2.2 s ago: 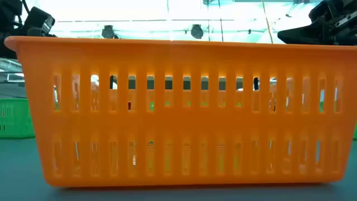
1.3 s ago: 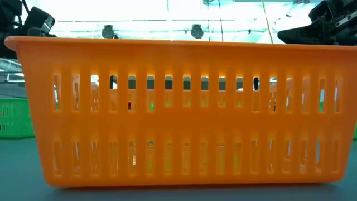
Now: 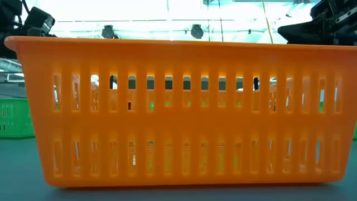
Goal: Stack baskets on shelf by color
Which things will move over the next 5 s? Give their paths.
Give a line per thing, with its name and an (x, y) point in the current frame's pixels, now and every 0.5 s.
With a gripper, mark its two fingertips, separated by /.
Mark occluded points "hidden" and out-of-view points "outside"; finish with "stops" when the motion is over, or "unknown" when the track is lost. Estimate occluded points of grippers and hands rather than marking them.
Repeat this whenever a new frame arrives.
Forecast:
robot's left gripper: (92, 56)/(90, 54) (92, 41)/(91, 35) (95, 45)/(96, 41) (106, 38)/(106, 38) (109, 57)/(109, 56) (111, 59)/(112, 59) (112, 57)/(112, 56) (111, 59)/(112, 58) (110, 57)/(110, 57) (111, 53)/(111, 52) (110, 53)/(111, 52)
robot's right gripper: (277, 38)/(277, 38) (272, 42)/(272, 42) (267, 33)/(266, 35) (252, 42)/(255, 44) (266, 79)/(270, 79) (286, 97)/(291, 97) (295, 98)/(298, 99) (287, 90)/(287, 90) (303, 97)/(306, 98) (289, 113)/(302, 115) (299, 114)/(300, 114)

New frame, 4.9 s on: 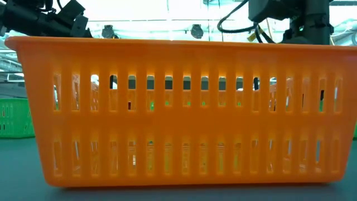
green plastic basket: (341, 121) (330, 99) (274, 42) (248, 47) (229, 68) (229, 68) (229, 68) (229, 68) hidden hidden hidden
robot's left gripper: (110, 53)/(111, 52) (109, 57)/(110, 56) stops
robot's right gripper: (299, 119)/(301, 119) (325, 66)/(325, 66) (272, 25)/(272, 25) (222, 40)/(222, 40) (228, 62)/(228, 62) (228, 66)/(228, 66) (224, 61)/(223, 60) (237, 36)/(242, 35) (276, 78)/(284, 76) (285, 105)/(294, 103) (278, 95)/(282, 95)

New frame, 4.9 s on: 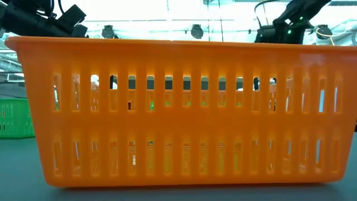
robot's right gripper: (280, 100)/(285, 99) (267, 86)/(271, 87) (267, 112)/(271, 113) (269, 109)/(271, 108) (283, 114)/(284, 114) (274, 112)/(276, 111) (272, 119)/(273, 117) (276, 122)/(276, 121) (277, 110)/(277, 110) (270, 98)/(270, 98) (266, 83)/(266, 83)

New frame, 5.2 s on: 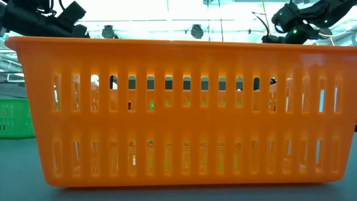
black plastic basket: (252, 88) (248, 58) (231, 32) (202, 14) (169, 9) (147, 2) (140, 17) (137, 23) (133, 20) (136, 11) (136, 30)
robot's right gripper: (265, 74)/(265, 74) (264, 53)/(264, 53) (248, 30)/(248, 30) (218, 10)/(218, 10) (183, 2)/(183, 2) outside (158, 16)/(158, 16) (156, 22)/(156, 22) (149, 15)/(149, 15) outside (155, 28)/(155, 28)

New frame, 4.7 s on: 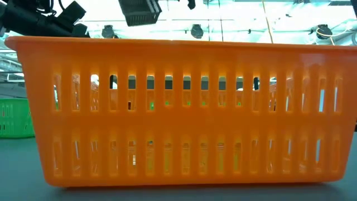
black plastic basket: (139, 6) (134, 46) hidden hidden hidden hidden hidden hidden hidden hidden hidden
robot's left gripper: (110, 56)/(110, 55) (109, 58)/(109, 57) (108, 59)/(109, 59) (108, 61)/(108, 61) (108, 61)/(108, 61) (108, 61)/(108, 61) (107, 61)/(108, 61) (108, 61)/(108, 62) (111, 63)/(111, 63) (113, 57)/(113, 57) (120, 46)/(120, 45)
robot's right gripper: (157, 2)/(157, 2) (157, 40)/(157, 40) (176, 42)/(176, 42) (192, 59)/(193, 59) (192, 59)/(197, 61) (174, 38)/(175, 39) (173, 57)/(174, 57) (176, 60)/(176, 60) (183, 61)/(183, 61) (185, 62)/(185, 62) (187, 39)/(187, 40)

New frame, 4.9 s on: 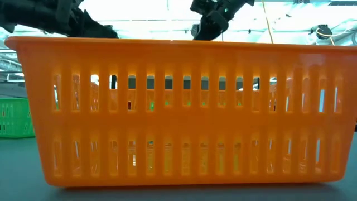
robot's left gripper: (117, 37)/(117, 36) (123, 66)/(123, 66) (124, 66)/(124, 66) (125, 47)/(125, 47) (123, 48)/(124, 49) (119, 60)/(120, 60) (119, 62)/(119, 62) (118, 65)/(119, 65) (119, 75)/(119, 76) (123, 65)/(124, 66) (123, 69)/(123, 70)
robot's right gripper: (189, 49)/(188, 50) (191, 20)/(190, 23) (237, 57)/(230, 60) (261, 31)/(247, 29) (169, 61)/(166, 56) (191, 48)/(188, 43) (239, 54)/(229, 55) (247, 41)/(228, 43) (295, 75)/(278, 78) outside outside

